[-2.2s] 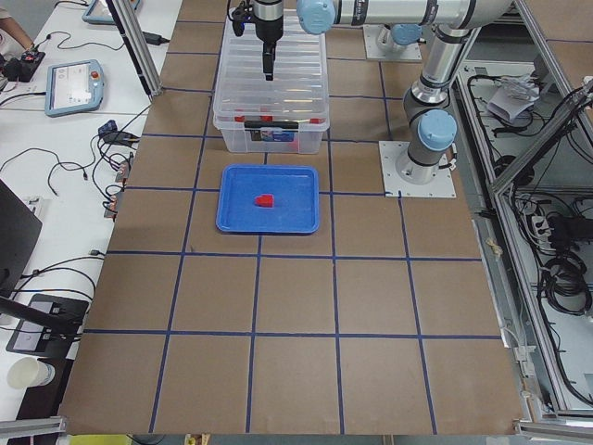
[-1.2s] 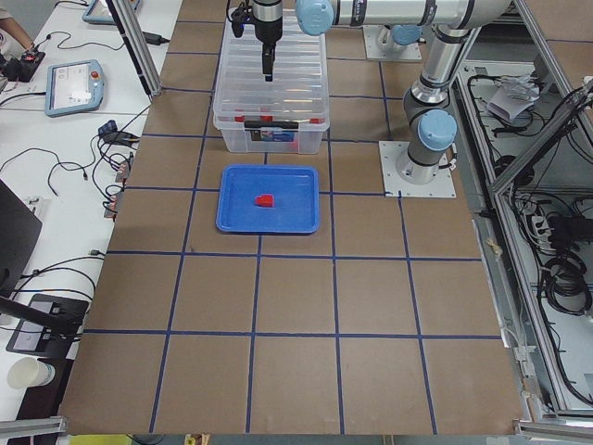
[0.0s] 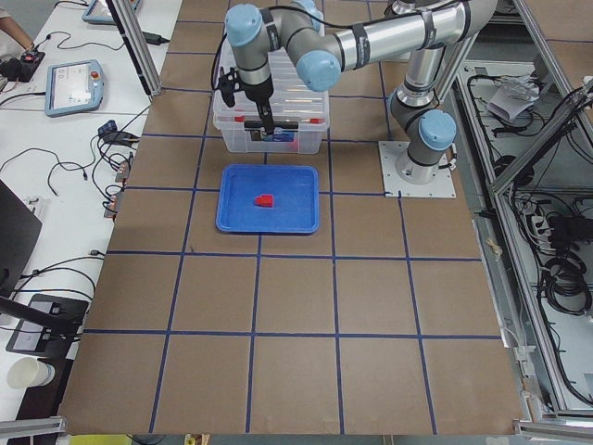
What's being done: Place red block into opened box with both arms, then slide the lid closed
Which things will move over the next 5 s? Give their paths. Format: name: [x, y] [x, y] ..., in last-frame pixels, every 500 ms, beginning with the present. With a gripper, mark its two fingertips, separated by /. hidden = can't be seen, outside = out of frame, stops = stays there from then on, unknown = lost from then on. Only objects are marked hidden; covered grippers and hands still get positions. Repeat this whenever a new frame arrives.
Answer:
red block: [264, 200] [264, 200] [264, 200] [264, 200] [264, 200] [264, 200] [255, 171] [247, 140] [258, 91] [266, 98] [272, 110]
clear ribbed box lid: [272, 63] [272, 62] [272, 62] [272, 61] [273, 53] [273, 44] [274, 39] stops
robot's left gripper: [271, 136]/[264, 114] [263, 197]/[257, 173] [260, 213]/[261, 189] [260, 211]/[263, 189] [267, 215]/[270, 194] [268, 212]/[270, 199] [259, 199]/[261, 191] [252, 146]/[253, 138] [264, 98]/[264, 91] [274, 104]/[273, 97] [276, 116]/[276, 109]
robot's right gripper: [283, 1]/outside [281, 11]/outside [280, 18]/[284, 7] [278, 16]/[283, 5] [278, 10]/outside [278, 4]/outside outside outside outside outside outside

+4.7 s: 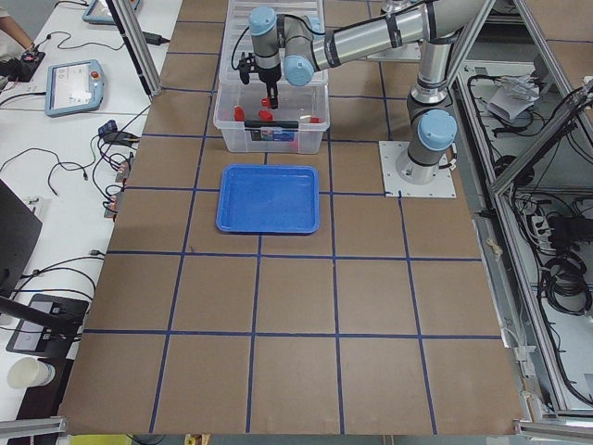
red block: [270, 102] [274, 116] hidden hidden hidden hidden hidden hidden hidden hidden hidden
robot's left gripper: [275, 109]/[274, 102] [278, 123]/[277, 116] [279, 132]/[278, 125] [283, 135]/[282, 128] [278, 134]/[276, 117] [271, 113]/[269, 95] [275, 79]/[273, 61] [280, 67]/[281, 50] stops

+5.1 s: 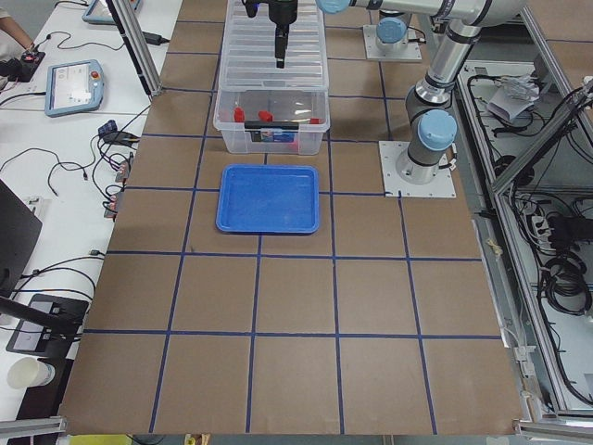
clear ribbed box lid: [274, 39] [274, 47] [274, 56] [273, 63] stops
robot's right gripper: outside [277, 4]/outside [277, 10]/outside [277, 14]/[281, 1] [276, 14]/[281, 1] outside outside outside stops

